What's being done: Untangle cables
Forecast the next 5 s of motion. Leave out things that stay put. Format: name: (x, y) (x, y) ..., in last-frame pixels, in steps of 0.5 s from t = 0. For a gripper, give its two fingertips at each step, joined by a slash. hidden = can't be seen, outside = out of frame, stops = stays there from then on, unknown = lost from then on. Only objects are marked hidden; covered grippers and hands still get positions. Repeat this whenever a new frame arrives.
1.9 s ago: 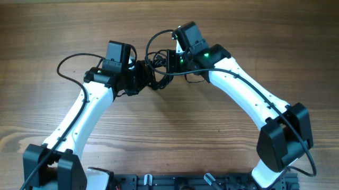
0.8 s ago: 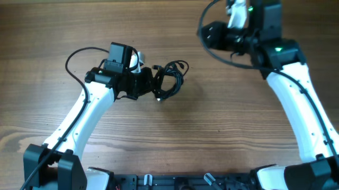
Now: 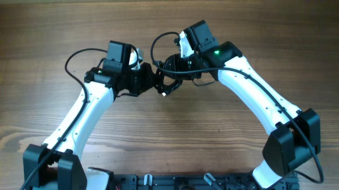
tangled black cable bundle: (167, 77) (165, 74) (163, 72) (163, 76) (162, 82) (163, 83) (164, 83) (164, 83) (164, 84) (163, 80) (160, 67)
robot's left gripper: (160, 80)/(160, 80) (161, 72)/(161, 72) (156, 69)/(156, 69) (151, 76)/(156, 70) (131, 88)/(137, 83) (148, 92)/(153, 89) (148, 92)/(154, 88) (149, 89)/(156, 87) (153, 90)/(156, 89) (154, 96)/(155, 96) (158, 78)/(158, 77)
robot's right gripper: (166, 73)/(172, 74) (170, 75)/(175, 75) (162, 72)/(165, 72) (158, 71)/(161, 71) (164, 71)/(168, 71) (178, 66)/(187, 67) (178, 66)/(187, 67) (178, 66)/(188, 67) (178, 67)/(188, 68) (178, 67)/(188, 68) (170, 65)/(179, 66)

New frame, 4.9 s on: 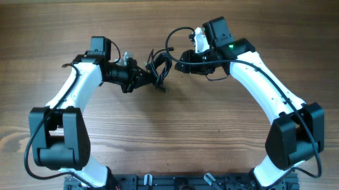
tangled black cable bundle: (159, 68) (162, 64) (175, 72) (189, 80) (195, 86) (190, 89) (185, 92) (182, 93) (182, 93) (183, 94) (184, 87)
robot's left gripper: (155, 79)/(155, 79) (160, 75)/(160, 74) (159, 77)/(159, 76) (156, 79)/(156, 79) (133, 91)/(135, 88) (136, 86)/(137, 85) (174, 79)/(186, 78) (165, 90)/(175, 90) (166, 93)/(172, 94) (168, 101)/(177, 101) (166, 89)/(167, 89)
robot's right gripper: (176, 67)/(185, 69) (158, 66)/(164, 67) (161, 72)/(161, 72) (192, 85)/(192, 85) (191, 82)/(193, 82) (174, 70)/(187, 67) (220, 45)/(232, 51) (221, 48)/(234, 53) (221, 49)/(235, 54) (220, 49)/(234, 54) (208, 50)/(215, 51)

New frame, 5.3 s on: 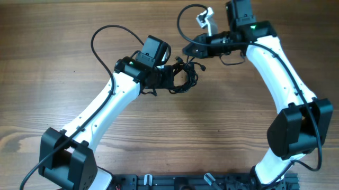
tangled black cable bundle: (184, 76) (185, 77) (186, 77) (186, 78) (185, 76) (181, 71) (177, 63) (173, 52) (168, 46) (165, 45) (176, 55)
robot's left gripper: (168, 80)/(169, 80) (169, 80)/(170, 80) (171, 80)/(171, 80) (171, 81)/(172, 81) (173, 80)/(174, 80) (173, 71)/(173, 71) (174, 68)/(174, 68) (166, 60)/(167, 59) (167, 58)/(167, 57) (164, 57)/(164, 56) (168, 61)/(168, 60)
robot's right gripper: (184, 52)/(185, 52) (177, 58)/(177, 58) (176, 54)/(176, 54) (181, 59)/(181, 59) (178, 67)/(178, 67) (177, 68)/(177, 68) (180, 63)/(181, 63) (187, 62)/(193, 62) (168, 58)/(175, 59) (167, 56)/(168, 56) (194, 69)/(195, 69)

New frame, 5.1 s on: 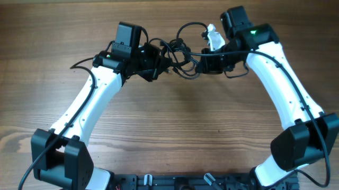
tangled black cable bundle: (178, 57) (164, 55) (172, 64) (172, 60) (171, 57) (173, 63) (178, 70) (183, 74) (188, 78) (188, 78) (184, 71)
robot's left gripper: (169, 62)/(169, 61) (157, 64)/(157, 63) (168, 73)/(168, 72) (175, 64)/(175, 63) (172, 62)/(172, 61) (171, 63)/(171, 62) (161, 65)/(161, 65) (149, 76)/(151, 73) (154, 72)/(158, 70) (175, 72)/(181, 71) (174, 75)/(185, 73)
robot's right gripper: (199, 71)/(199, 71) (220, 22)/(220, 22) (195, 51)/(211, 52) (190, 47)/(199, 47) (186, 53)/(191, 54) (187, 69)/(187, 69) (195, 76)/(195, 75) (191, 59)/(192, 59) (192, 66)/(192, 66) (190, 66)/(190, 66) (184, 63)/(184, 63)

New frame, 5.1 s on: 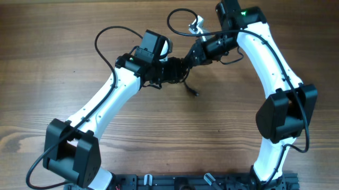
tangled black cable bundle: (183, 70) (180, 68) (201, 60) (199, 71) (196, 83) (195, 90) (195, 90) (195, 90) (198, 90) (197, 65) (197, 59)
robot's left gripper: (172, 75)/(186, 72) (177, 75)/(178, 75) (185, 84)/(185, 84) (155, 105)/(177, 99) (175, 79)/(194, 78) (176, 83)/(195, 82) (176, 88)/(193, 87) (178, 87)/(193, 86) (188, 90)/(192, 89) (182, 66)/(183, 65) (184, 62)/(184, 62)
robot's right gripper: (184, 64)/(184, 64) (190, 63)/(190, 63) (215, 48)/(217, 49) (215, 54)/(231, 58) (218, 52)/(234, 56) (218, 52)/(234, 56) (218, 52)/(234, 56) (218, 52)/(234, 56) (214, 50)/(229, 55) (209, 48)/(221, 51) (208, 47)/(218, 49)

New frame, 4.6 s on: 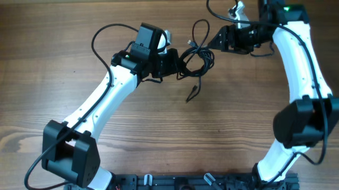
tangled black cable bundle: (197, 60) (197, 59) (196, 58) (183, 64) (179, 64) (184, 62) (185, 63) (189, 59) (192, 56) (194, 54) (192, 51)
robot's left gripper: (183, 65)/(184, 65) (184, 62)/(185, 62) (183, 62)/(183, 62) (168, 68)/(168, 68) (163, 68)/(164, 68) (170, 65)/(170, 65) (171, 66)/(171, 65) (173, 63)/(173, 63) (180, 58)/(180, 58) (180, 56)/(181, 56) (180, 55)/(180, 55)
robot's right gripper: (209, 46)/(221, 48) (202, 51)/(212, 52) (206, 50)/(207, 51) (222, 34)/(222, 34) (220, 39)/(225, 39) (213, 44)/(220, 44) (211, 45)/(219, 45) (211, 44)/(219, 44) (204, 39)/(211, 40) (204, 52)/(212, 52) (206, 48)/(207, 48)

